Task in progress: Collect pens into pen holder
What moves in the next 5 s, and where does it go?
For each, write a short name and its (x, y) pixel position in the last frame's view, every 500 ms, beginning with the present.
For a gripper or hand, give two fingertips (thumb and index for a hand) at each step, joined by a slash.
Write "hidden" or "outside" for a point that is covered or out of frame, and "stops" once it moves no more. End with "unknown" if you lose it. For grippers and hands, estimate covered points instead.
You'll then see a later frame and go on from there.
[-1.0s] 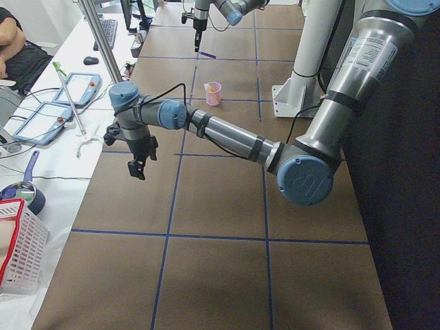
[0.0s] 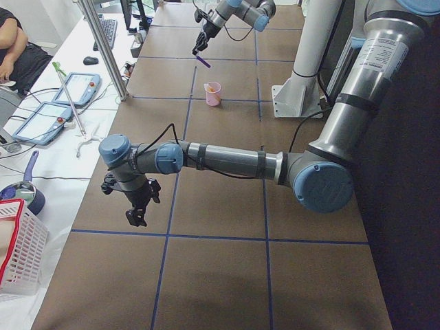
purple pen: (203, 62) (205, 72) (207, 81) (213, 94) stops
person's hand: (1, 76)/(5, 81) (10, 79)/(7, 82) (19, 82)/(10, 83) stops
robot's left gripper: (145, 225)/(157, 204) (145, 225)/(157, 204) (145, 225)/(157, 203) (145, 224)/(157, 203) (149, 231)/(162, 209) (155, 260)/(168, 236) (167, 273)/(178, 246) (180, 271)/(187, 244) (182, 260)/(187, 235) (182, 257)/(188, 232) (182, 256)/(187, 231)
robot's right gripper: (193, 56)/(193, 54) (199, 65)/(199, 63) (198, 75)/(198, 73) (199, 78)/(198, 72) (197, 71)/(195, 61) (192, 48)/(189, 40) (196, 19)/(193, 12) (204, 5)/outside outside (217, 1)/outside (220, 1)/outside

